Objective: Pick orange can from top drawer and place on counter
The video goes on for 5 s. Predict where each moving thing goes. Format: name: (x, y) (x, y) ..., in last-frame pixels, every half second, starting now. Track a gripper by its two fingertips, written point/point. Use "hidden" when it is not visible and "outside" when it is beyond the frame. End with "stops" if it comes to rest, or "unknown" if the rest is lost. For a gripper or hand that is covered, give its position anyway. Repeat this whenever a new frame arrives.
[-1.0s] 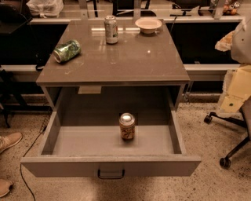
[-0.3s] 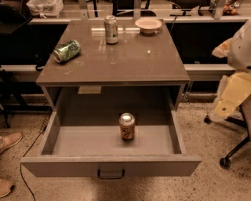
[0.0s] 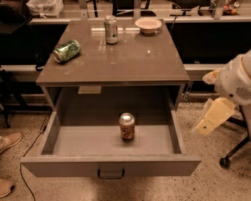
orange can: (127, 126) (127, 126) (127, 126) (127, 126) (127, 126) (127, 126) (127, 126) (127, 126) (125, 126) (125, 119) (125, 112)
robot gripper: (195, 132)/(204, 79) (167, 137)/(185, 95) (149, 127)/(173, 93) (130, 134)/(158, 102) (120, 134)/(152, 106) (116, 132)/(151, 108) (114, 132)/(149, 110) (110, 130)/(142, 112) (110, 125)/(126, 116) (112, 118)/(127, 108) (114, 111)/(128, 100)

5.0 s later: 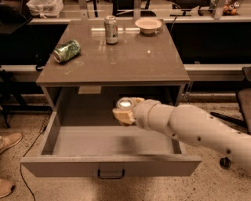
orange can: (125, 112) (145, 104) (155, 93) (160, 66) (162, 44) (158, 41) (143, 40) (133, 43) (127, 48) (127, 52) (126, 53)
robot gripper: (114, 111)/(128, 100) (133, 103)/(149, 91) (144, 91)/(160, 79) (149, 65)/(166, 51) (152, 43)/(168, 27) (148, 38)/(161, 24) (134, 36)/(142, 24) (124, 39)/(133, 27) (118, 43)/(127, 32) (117, 47)/(126, 36) (116, 49)/(126, 38)

